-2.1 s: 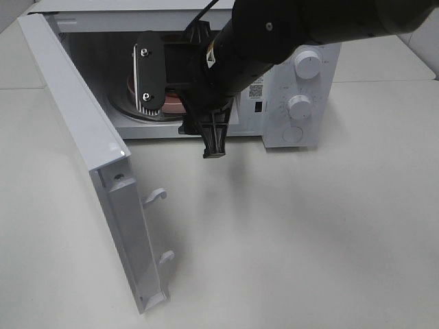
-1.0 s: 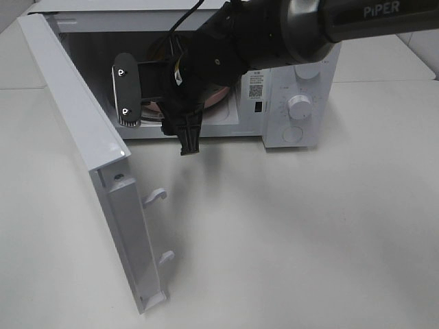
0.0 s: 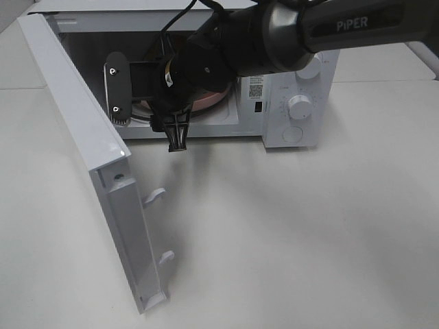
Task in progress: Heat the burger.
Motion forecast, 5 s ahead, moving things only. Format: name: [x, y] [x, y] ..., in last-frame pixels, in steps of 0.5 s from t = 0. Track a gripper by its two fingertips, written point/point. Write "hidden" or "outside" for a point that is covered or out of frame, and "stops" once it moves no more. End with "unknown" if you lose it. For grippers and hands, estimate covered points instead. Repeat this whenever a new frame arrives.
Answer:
burger: [173, 64] [173, 64] [173, 64] [173, 64] [173, 64] [174, 64] [176, 66] [178, 66] [178, 66] [174, 78] [180, 99]
pink plate: [179, 86] [179, 86] [179, 86] [179, 86] [179, 86] [180, 87] [180, 89] [180, 90] [178, 88] [172, 100] [179, 123]
right gripper: [154, 70]/[158, 124] [165, 74]/[169, 126] [175, 76]/[179, 126] [182, 78]/[187, 127] [187, 79]/[191, 126] [188, 83]/[192, 127] [189, 97]/[191, 117] [192, 103]/[193, 111] [196, 97]/[198, 106] [197, 102]/[200, 110] [214, 115]/[218, 124]

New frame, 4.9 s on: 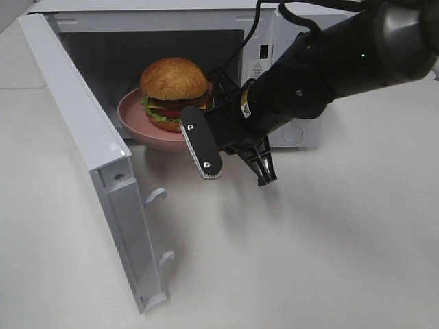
burger: [175, 95] [200, 114] [227, 121] [287, 131] [347, 141] [395, 149] [407, 157] [404, 161] stops
pink plate: [174, 119] [200, 140] [227, 147] [284, 156] [341, 165] [387, 172] [402, 177] [400, 180] stops
right gripper: [208, 112]/[211, 121] [241, 129]/[245, 138] [272, 138]/[276, 148] [332, 154]/[335, 165] [391, 170]/[393, 181] [434, 182]/[435, 194] [416, 200]/[414, 212] [402, 208]/[399, 221] [392, 182]/[377, 208] [375, 193]/[349, 203] [391, 190]/[342, 197]

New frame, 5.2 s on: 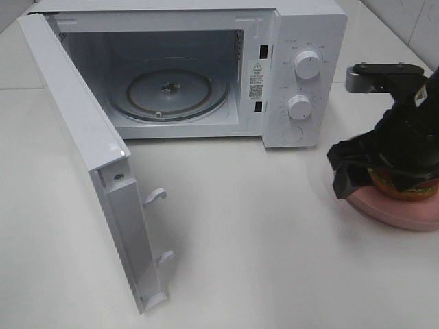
white microwave door: [93, 151] [93, 151] [93, 151] [93, 151] [93, 151] [93, 151] [93, 151] [97, 149] [151, 105] [156, 87] [156, 83]
left gripper: outside outside outside outside outside outside outside [58, 114]/[46, 95] [134, 95]/[118, 75] [192, 92]/[174, 73] [234, 91]/[214, 72]

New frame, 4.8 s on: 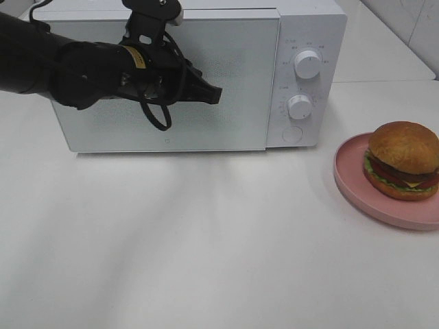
left gripper: [220, 95]/[202, 76] [254, 85]/[233, 66] [222, 54]/[199, 45] outside outside outside outside outside outside outside outside

